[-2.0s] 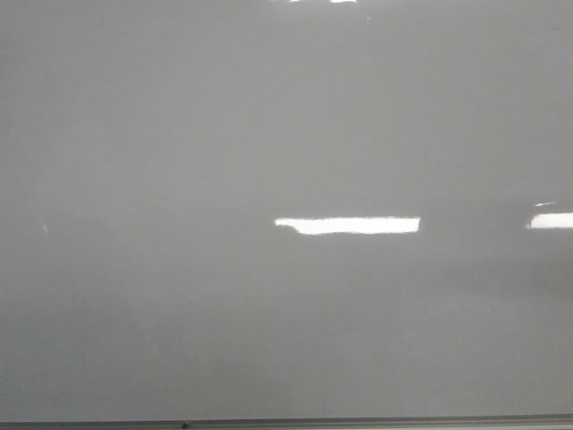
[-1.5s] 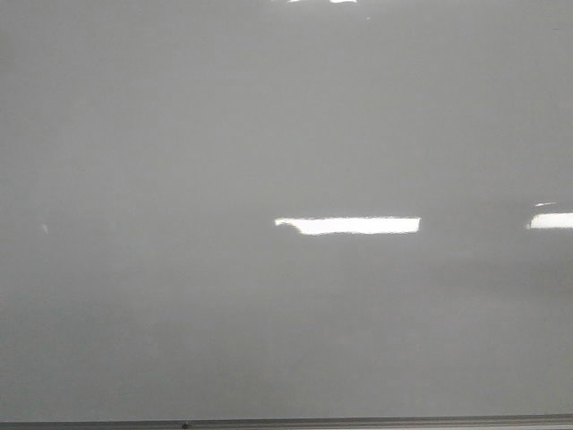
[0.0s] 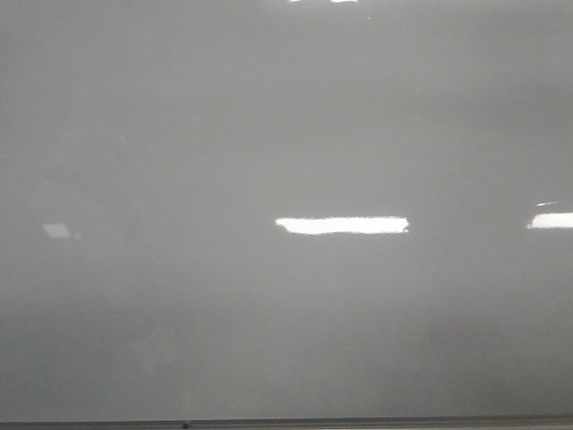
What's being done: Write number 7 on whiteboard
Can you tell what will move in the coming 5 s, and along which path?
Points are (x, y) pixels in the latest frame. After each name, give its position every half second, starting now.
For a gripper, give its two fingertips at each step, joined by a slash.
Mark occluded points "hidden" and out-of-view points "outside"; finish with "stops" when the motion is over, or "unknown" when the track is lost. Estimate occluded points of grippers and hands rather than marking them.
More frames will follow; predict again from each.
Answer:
black whiteboard marker with taped red magnet: hidden hidden hidden hidden hidden hidden hidden hidden (233, 106) (249, 110) (272, 116)
left gripper: outside outside outside outside outside outside outside outside (177, 192)/(185, 174) (194, 200)/(203, 181) (217, 211)/(226, 191)
right gripper: outside outside outside outside outside outside outside outside (555, 66)/(546, 36) (469, 89)/(457, 57) (356, 118)/(338, 86)

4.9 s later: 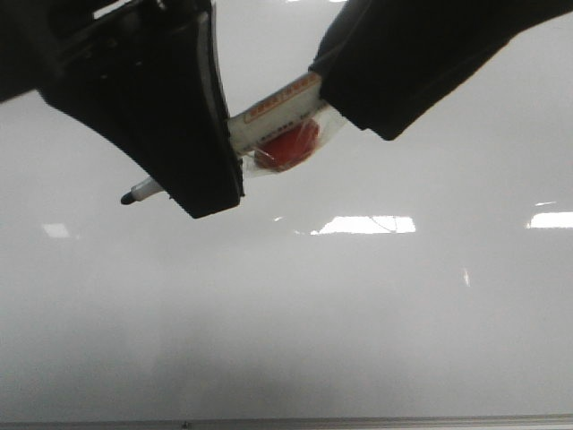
black whiteboard marker with taped red magnet: (271, 116) (323, 106) (428, 63) (460, 33) (428, 51) (430, 66) (428, 98) (408, 88) (391, 59) (381, 52) (281, 56)
left gripper: (217, 211)/(226, 191) (183, 153)/(193, 133) (133, 70)/(145, 50) outside outside outside outside (175, 76)/(188, 43) (269, 125)/(277, 101) (328, 144)/(325, 131) (233, 120)/(229, 105)
right gripper: (356, 118)/(338, 86) (406, 104)/(387, 75) (498, 64)/(483, 40) (507, 41)/(498, 23) (454, 58)/(447, 41) (447, 75)/(440, 58) (452, 107)/(446, 88) (492, 89)/(472, 62) (513, 59)/(492, 28) (509, 55)/(492, 24) outside

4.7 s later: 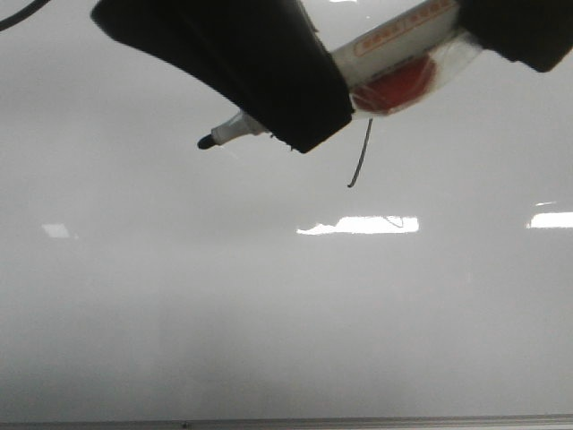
black whiteboard marker with taped red magnet: (381, 53) (222, 57) hidden hidden hidden hidden hidden hidden hidden hidden hidden
left gripper: (326, 136)/(320, 125) (178, 111)/(176, 94) outside outside outside (15, 71)/(8, 132) outside outside outside outside outside

